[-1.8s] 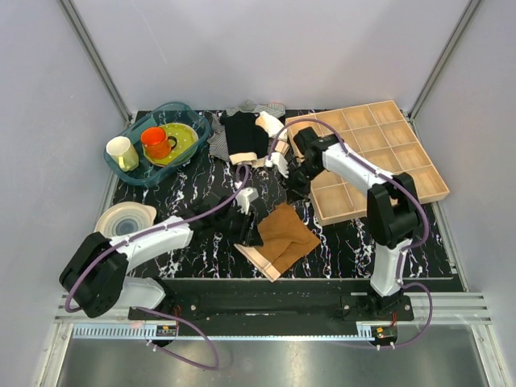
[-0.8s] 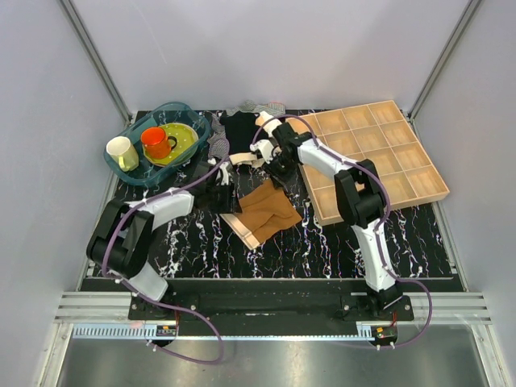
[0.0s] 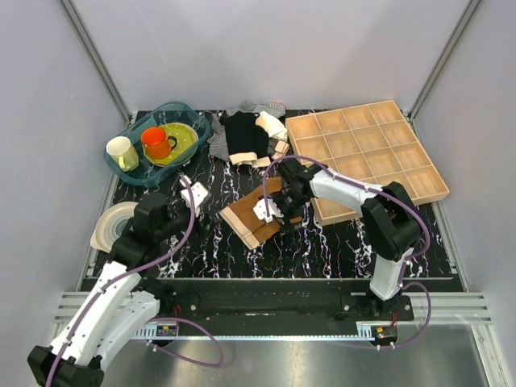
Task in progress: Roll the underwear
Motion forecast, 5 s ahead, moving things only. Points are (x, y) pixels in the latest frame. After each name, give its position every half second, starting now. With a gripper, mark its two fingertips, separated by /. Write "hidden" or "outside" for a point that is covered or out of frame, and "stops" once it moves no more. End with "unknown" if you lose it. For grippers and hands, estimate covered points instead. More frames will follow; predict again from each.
brown underwear with cream waistband: (261, 214) (261, 214) (260, 214) (259, 213) (257, 213) (259, 208) (260, 204) (261, 203) (263, 206) (267, 212) (261, 208)
robot's left gripper: (204, 200)/(221, 218) (207, 199)/(222, 219) (209, 199)/(224, 219) (214, 202)/(227, 223) (215, 202)/(228, 223) (222, 204)/(233, 225) (235, 213)/(242, 236) (237, 208)/(244, 233) (241, 217)/(242, 221) (242, 232)/(242, 232) (232, 210)/(238, 228)
robot's right gripper: (282, 233)/(269, 213) (278, 238)/(265, 221) (271, 228)/(269, 225) (274, 230)/(274, 230) (262, 219)/(262, 219) (257, 207)/(257, 207) (259, 207)/(259, 207) (257, 208)/(257, 208) (259, 215)/(259, 215) (261, 221)/(261, 221) (254, 213)/(254, 213)

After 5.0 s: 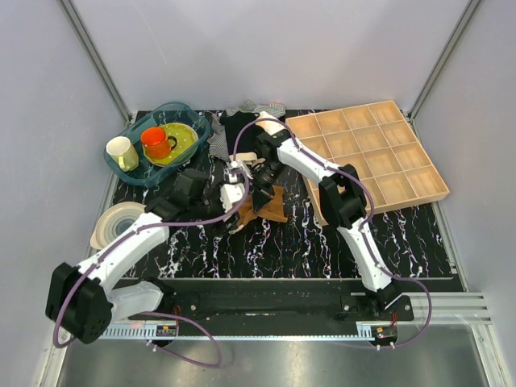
brown underwear with cream waistband: (260, 208) (260, 211) (260, 214) (260, 218) (263, 221) (261, 217) (261, 213) (259, 208) (259, 204) (257, 200) (257, 199)
robot's left gripper: (231, 207)/(238, 227) (223, 198)/(237, 218) (215, 186)/(226, 189) (241, 201)/(248, 202) (252, 215)/(259, 216) (250, 214)/(258, 215) (231, 195)/(242, 194) (230, 211)/(239, 209) (230, 210)/(240, 208) (225, 209)/(236, 207) (222, 201)/(234, 201)
robot's right gripper: (254, 213)/(254, 213) (249, 207)/(249, 207) (264, 224)/(264, 224) (269, 228)/(269, 228) (273, 228)/(273, 228) (268, 224)/(268, 224) (264, 218)/(264, 218) (257, 209)/(257, 209) (255, 204)/(255, 204) (254, 200)/(254, 200) (254, 200)/(254, 199)

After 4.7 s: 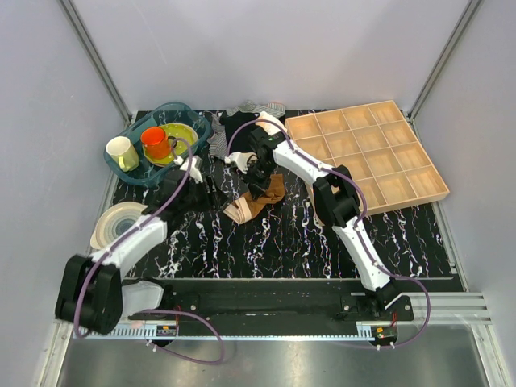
robot's left gripper: (214, 200)/(227, 198) (238, 202)/(249, 202) (246, 201)/(255, 200) (237, 208)/(245, 206) (236, 208)/(244, 206) (236, 208)/(244, 206) (233, 208)/(241, 207) (233, 209)/(240, 207) (228, 210)/(238, 209) (225, 211)/(237, 210) (224, 173)/(242, 175)
robot's right gripper: (254, 199)/(254, 199) (254, 200)/(254, 199) (254, 200)/(254, 199) (255, 199)/(257, 195) (264, 190)/(266, 176) (269, 196)/(270, 190) (268, 177)/(268, 177) (270, 181)/(274, 171) (270, 171)/(274, 165) (268, 174)/(272, 167) (276, 188)/(279, 175)

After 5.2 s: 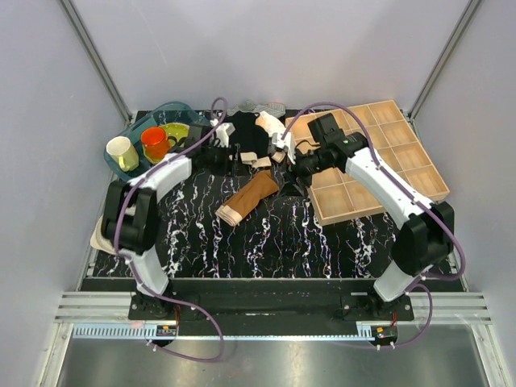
brown underwear with cream waistband: (248, 198) (248, 198) (258, 208) (268, 218) (268, 220) (268, 219) (270, 219) (276, 219) (281, 219) (281, 218) (285, 217)
robot's left gripper: (233, 173)/(246, 175) (236, 197)/(244, 197) (238, 216)/(239, 216) (260, 226)/(262, 225) (244, 213)/(254, 208) (181, 181)/(208, 180) (204, 193)/(224, 213) (265, 242)/(269, 272) (276, 236)/(279, 262) (277, 231)/(280, 255) (279, 244)/(279, 244)
robot's right gripper: (279, 196)/(281, 182) (280, 205)/(281, 191) (280, 208)/(280, 194) (283, 241)/(278, 223) (276, 254)/(268, 234) (275, 252)/(270, 237) (279, 243)/(278, 240) (289, 244)/(288, 242) stops

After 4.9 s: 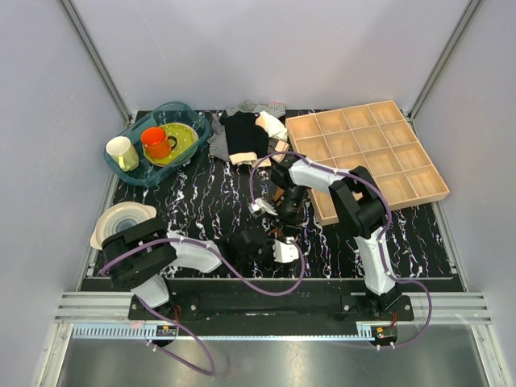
brown underwear with cream waistband: (285, 218) (285, 216) (285, 214) (285, 211) (285, 208) (287, 209) (293, 215) (300, 222) (305, 225) (308, 225) (302, 222)
robot's left gripper: (279, 243)/(279, 244) (278, 242)/(278, 242) (276, 239)/(276, 239) (285, 238)/(285, 238) (286, 231)/(286, 231) (264, 221)/(268, 225) (275, 238)/(280, 257) (287, 233)/(290, 245) (294, 240)/(294, 240) stops
robot's right gripper: (289, 245)/(287, 242) (298, 228)/(294, 218) (310, 235)/(306, 218) (295, 255)/(284, 236) (291, 236)/(285, 224) (294, 234)/(293, 231) (295, 244)/(294, 242) (299, 242)/(298, 240) (303, 240)/(301, 231) (315, 234)/(316, 221) (317, 234)/(316, 219)

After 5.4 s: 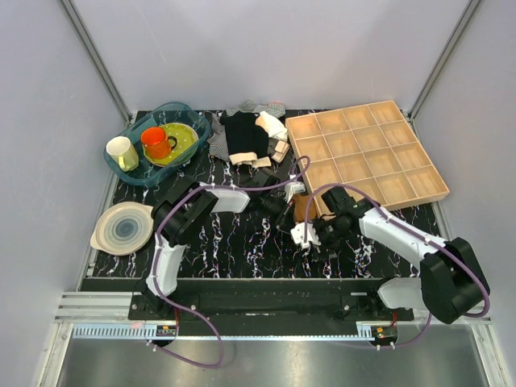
brown underwear with cream waistband: (303, 215) (304, 212) (304, 210) (303, 207) (300, 218) (298, 226) (301, 227) (302, 225) (304, 223) stops
robot's left gripper: (297, 234)/(297, 234) (298, 231)/(298, 231) (297, 230)/(297, 230) (296, 228)/(298, 229) (270, 212)/(277, 217) (273, 228)/(277, 246) (293, 229)/(295, 248) (299, 240)/(299, 240) (299, 237)/(299, 237) (301, 231)/(301, 231) (300, 230)/(300, 230)
robot's right gripper: (314, 258)/(306, 238) (313, 249)/(305, 230) (310, 240)/(303, 222) (306, 228)/(303, 219) (304, 235)/(302, 229) (302, 242)/(300, 238) (303, 242)/(302, 238) (306, 243)/(304, 236) (321, 220)/(321, 208) (322, 247)/(317, 226) (315, 245)/(308, 226)

